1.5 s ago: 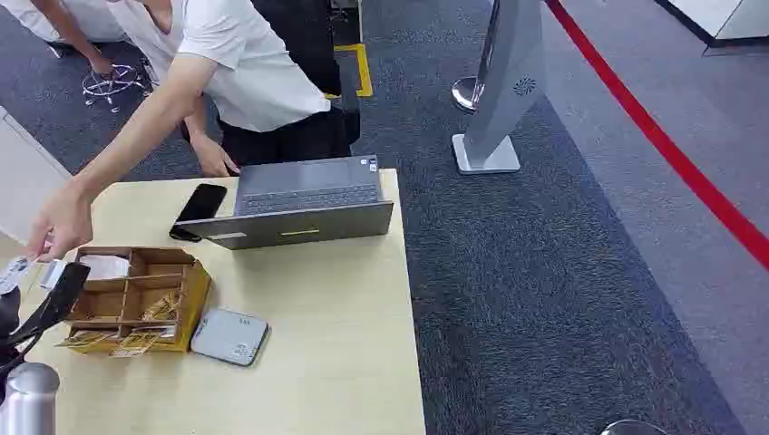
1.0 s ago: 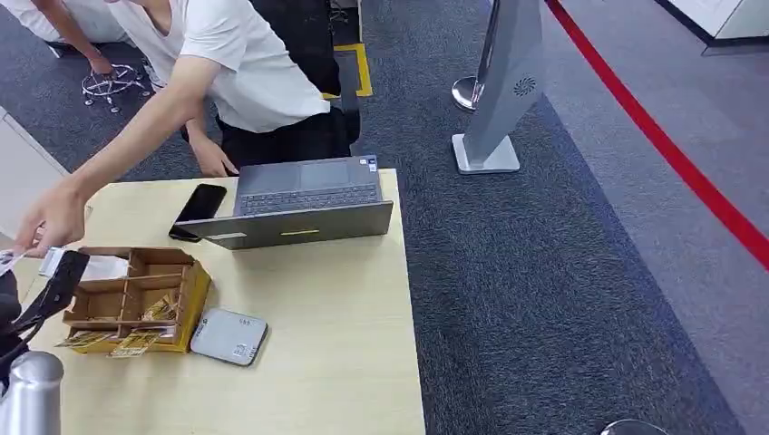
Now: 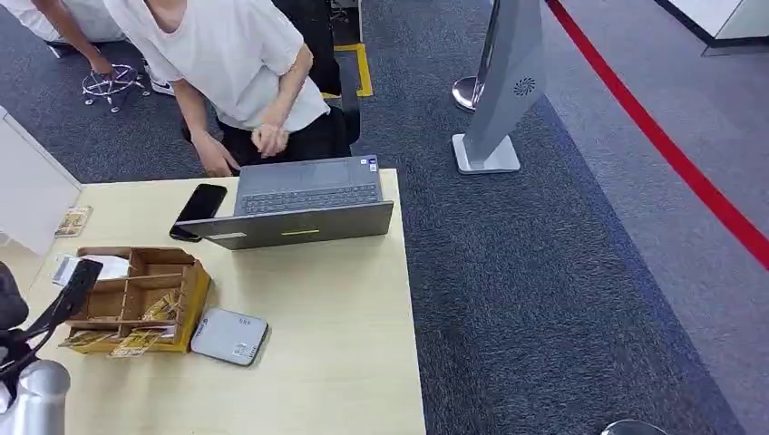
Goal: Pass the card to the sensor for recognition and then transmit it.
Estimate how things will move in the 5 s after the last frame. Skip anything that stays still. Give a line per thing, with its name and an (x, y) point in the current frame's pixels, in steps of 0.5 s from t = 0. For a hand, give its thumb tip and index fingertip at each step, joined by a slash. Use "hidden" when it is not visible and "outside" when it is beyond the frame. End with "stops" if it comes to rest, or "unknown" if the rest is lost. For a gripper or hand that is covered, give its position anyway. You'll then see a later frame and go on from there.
white printed card: hidden hidden hidden (215, 321) (211, 331) (205, 332) (204, 330) (199, 327) (174, 309) (112, 294) hidden
grey robot hand: (0, 272)/(2, 264) (76, 291)/(77, 280) (151, 311)/(153, 295) (211, 329)/(212, 310) (208, 337)/(209, 319) (205, 339)/(209, 325) (205, 337)/(211, 325) (200, 333)/(205, 319) (169, 324)/(165, 305) (106, 311)/(96, 290) outside
human hand on the right: (255, 141)/(263, 155) (269, 147)/(283, 158) (284, 153)/(303, 162) (280, 140)/(300, 145) (204, 49)/(202, 45) outside outside outside outside outside (93, 114)/(91, 161)

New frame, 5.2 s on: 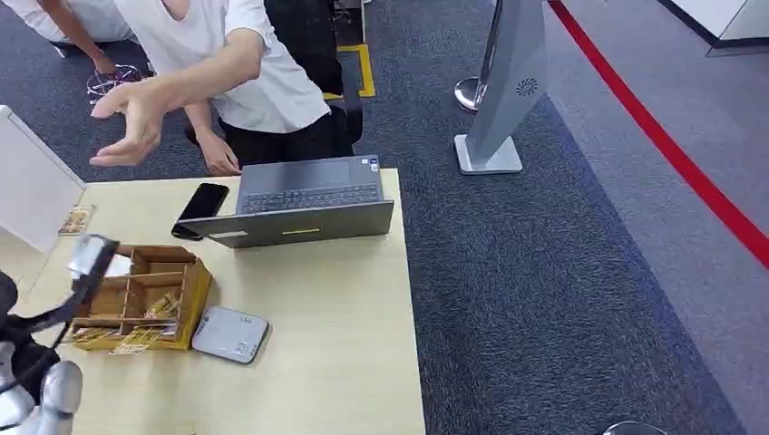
white printed card: hidden hidden hidden hidden (2, 238) (10, 232) (44, 214) (134, 219) (139, 216) stops
grey robot hand: outside outside outside outside outside (1, 255)/(1, 240) (2, 260)/(0, 236) (12, 275)/(0, 233) (55, 298)/(39, 248) (76, 334)/(42, 273) (132, 355)/(106, 288)
human hand on the right: (93, 114)/(91, 161) (26, 170)/(26, 196) (0, 198)/(0, 217) (0, 214)/(2, 230) (5, 228)/(11, 237) (18, 222)/(24, 230) (53, 201)/(63, 205) outside outside (179, 8)/(174, 0) outside

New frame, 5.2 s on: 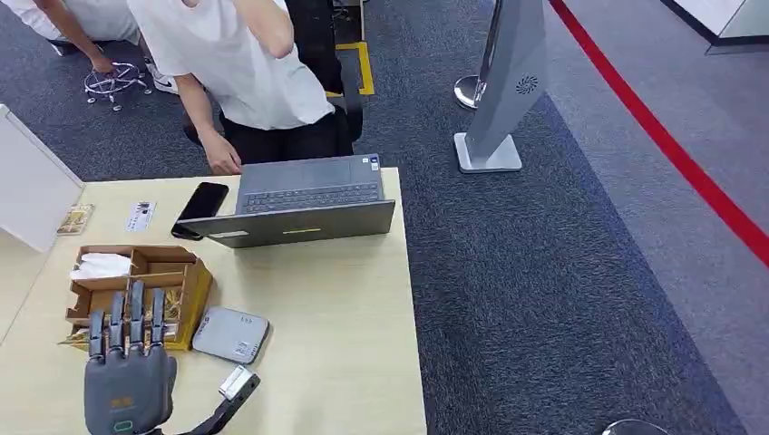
grey robot hand: (171, 358)/(159, 291) (189, 375)/(183, 305) (193, 395)/(185, 327) (178, 382)/(166, 323) (162, 378)/(153, 322) (143, 379)/(134, 321) (132, 386)/(121, 325) (123, 396)/(114, 333) (115, 405)/(106, 342) (109, 411)/(99, 346) (101, 412)/(87, 348)
human hand on the right: outside outside (239, 48)/(243, 40) (295, 160)/(315, 169) (298, 166)/(310, 175) (298, 166)/(310, 175) (297, 165)/(310, 174) (296, 162)/(314, 169) (296, 158)/(318, 164) (294, 156)/(314, 163) (296, 151)/(312, 162)
human hand on the left: (240, 163)/(237, 172) (242, 163)/(237, 172) (238, 166)/(232, 174) (238, 168)/(230, 175) (241, 168)/(233, 174) (244, 166)/(237, 173) (243, 166)/(236, 173) (240, 164)/(235, 172) (237, 163)/(233, 171) (221, 121)/(221, 131) (222, 107)/(225, 116)

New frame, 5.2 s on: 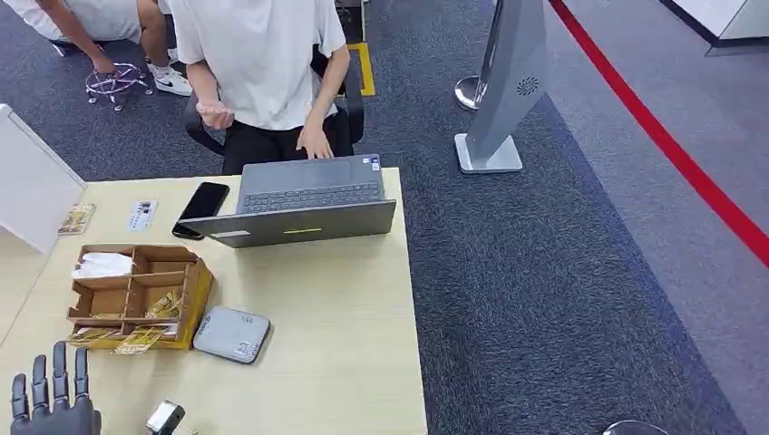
grey robot hand: (97, 412)/(82, 348) (91, 397)/(64, 334) (95, 375)/(66, 314) (110, 362)/(82, 300) (120, 359)/(95, 297) (130, 358)/(107, 298) (166, 347)/(145, 285) (169, 346)/(151, 284) (160, 352)/(142, 289) (150, 357)/(133, 295) (142, 362)/(125, 299)
human hand on the right: (298, 149)/(312, 161) (284, 150)/(292, 163) (275, 154)/(282, 166) (282, 153)/(290, 165) (287, 152)/(297, 164) (292, 151)/(303, 162) (290, 153)/(302, 162) (290, 153)/(302, 162) (292, 150)/(308, 161) (295, 148)/(314, 160) (296, 148)/(317, 159)
human hand on the left: (228, 112)/(232, 119) (221, 138)/(217, 147) (227, 143)/(223, 151) (236, 149)/(231, 156) (243, 153)/(237, 160) stops

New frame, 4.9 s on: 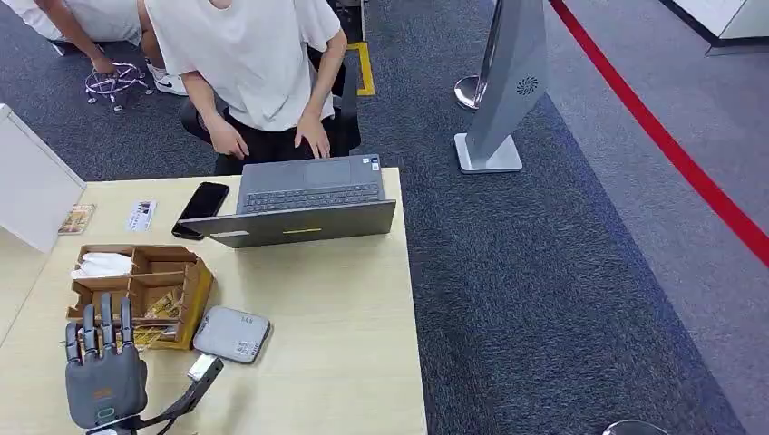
grey robot hand: (142, 362)/(125, 299) (141, 362)/(124, 301) (139, 363)/(121, 301) (131, 362)/(110, 300) (124, 362)/(100, 299) (118, 364)/(93, 300) (123, 361)/(101, 298) (130, 355)/(114, 298) (135, 351)/(125, 305) (138, 346)/(135, 316) (137, 341)/(139, 328)
human hand on the right: (297, 147)/(318, 159) (292, 152)/(313, 161) (288, 157)/(308, 163) (287, 160)/(304, 167) (286, 163)/(299, 172) stops

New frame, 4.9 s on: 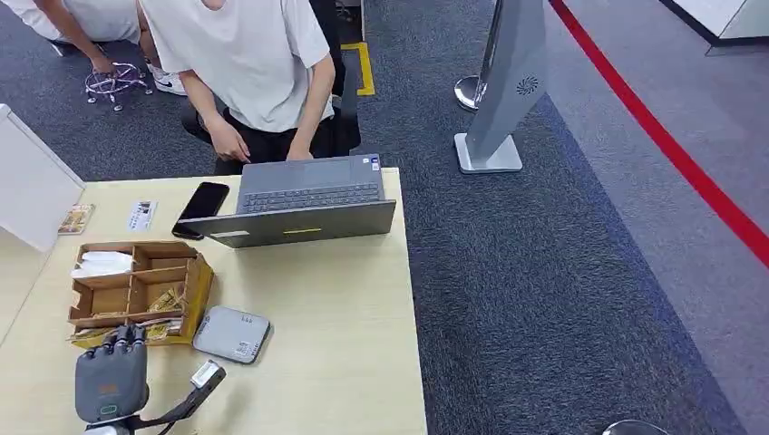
yellow printed card: (144, 329) (143, 332) (142, 330) (154, 305) (163, 296) (172, 286) (130, 274) (118, 274) (54, 261) (2, 249) (2, 245)
grey robot hand: (137, 340)/(139, 327) (134, 343)/(135, 331) (127, 342)/(126, 329) (138, 322)/(136, 305) (145, 317)/(145, 298) (153, 312)/(154, 291) (113, 308)/(105, 287) (102, 306)/(93, 286) outside outside outside
human hand on the right: (286, 163)/(299, 172) (285, 163)/(298, 172) (279, 163)/(289, 170) (266, 159)/(275, 165) (239, 148)/(247, 166) (213, 137)/(219, 167) (214, 141)/(220, 171) (208, 151)/(213, 178) (149, 162)/(152, 189) (89, 178)/(89, 208) (35, 208)/(32, 246)
human hand on the left: (249, 154)/(246, 161) (248, 154)/(245, 162) (247, 153)/(245, 162) (248, 153)/(244, 162) (240, 150)/(237, 160) (233, 147)/(231, 159) (233, 147)/(231, 159) (236, 149)/(234, 161) (240, 152)/(238, 163) stops

